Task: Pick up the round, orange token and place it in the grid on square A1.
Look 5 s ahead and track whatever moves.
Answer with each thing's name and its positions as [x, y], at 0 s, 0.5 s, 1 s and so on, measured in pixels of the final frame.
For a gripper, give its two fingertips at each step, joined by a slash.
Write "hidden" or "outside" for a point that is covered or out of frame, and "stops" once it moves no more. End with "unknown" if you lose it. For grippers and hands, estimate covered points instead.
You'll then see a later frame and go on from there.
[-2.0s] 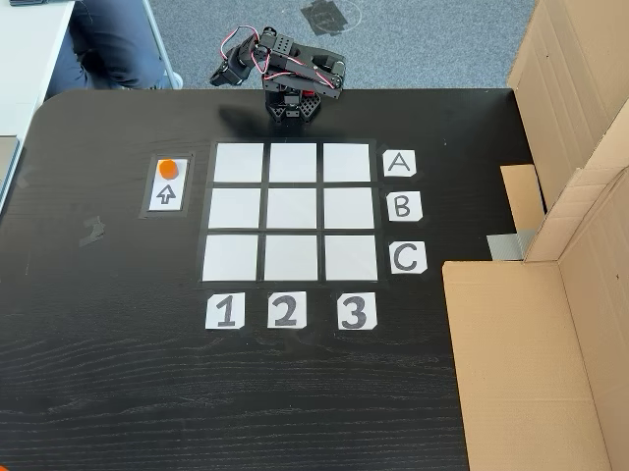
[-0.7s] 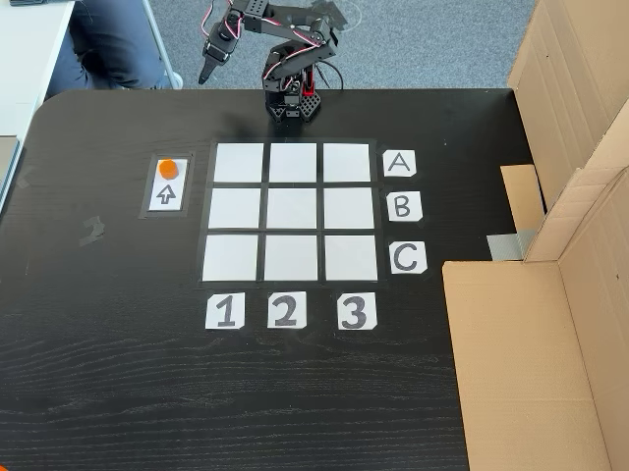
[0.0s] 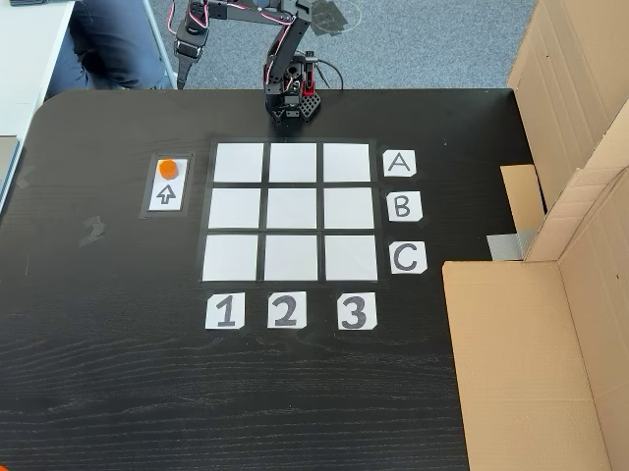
round orange token: [168, 169] [168, 169] [168, 169] [168, 169] [168, 169] [168, 169] [168, 169] [164, 163] [153, 147] [143, 132] [152, 123]
gripper: [186, 73]/[180, 90] [188, 103]/[188, 121] [178, 120]/[178, 140] [179, 136]/[181, 157] [178, 147]/[181, 169] [173, 155]/[176, 177] [170, 161]/[172, 183] [169, 163]/[171, 182] [170, 163]/[170, 173] [158, 151]/[157, 161] [142, 106]/[140, 114]

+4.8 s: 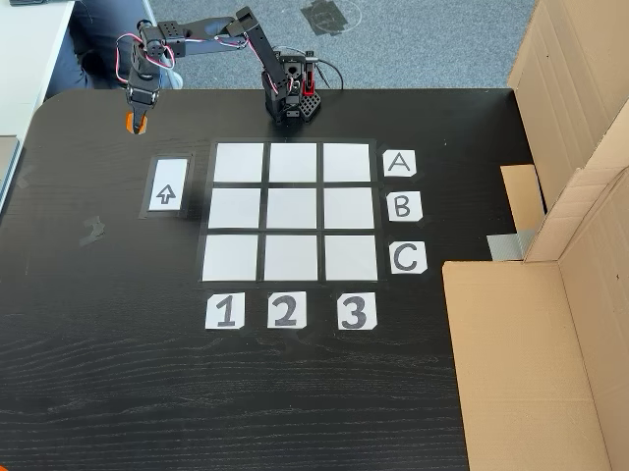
round orange token: [137, 123] [176, 124] [214, 126] [235, 136] [238, 148] [238, 154] stops
gripper: [139, 120]/[137, 129] [161, 95]/[159, 103] [216, 118]/[218, 127] [241, 135]/[245, 143] [238, 147]/[242, 156] [237, 151]/[242, 160] [237, 152]/[242, 161] [237, 152]/[247, 171] [204, 145]/[215, 170] [152, 79]/[151, 101] [174, 36]/[163, 54]

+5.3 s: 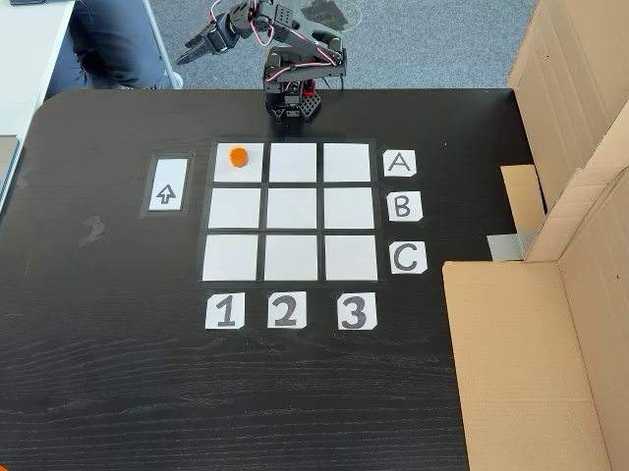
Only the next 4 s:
gripper: [186, 47]/[174, 63] [202, 74]/[194, 84] [208, 81]/[204, 88] [209, 80]/[209, 81] stops

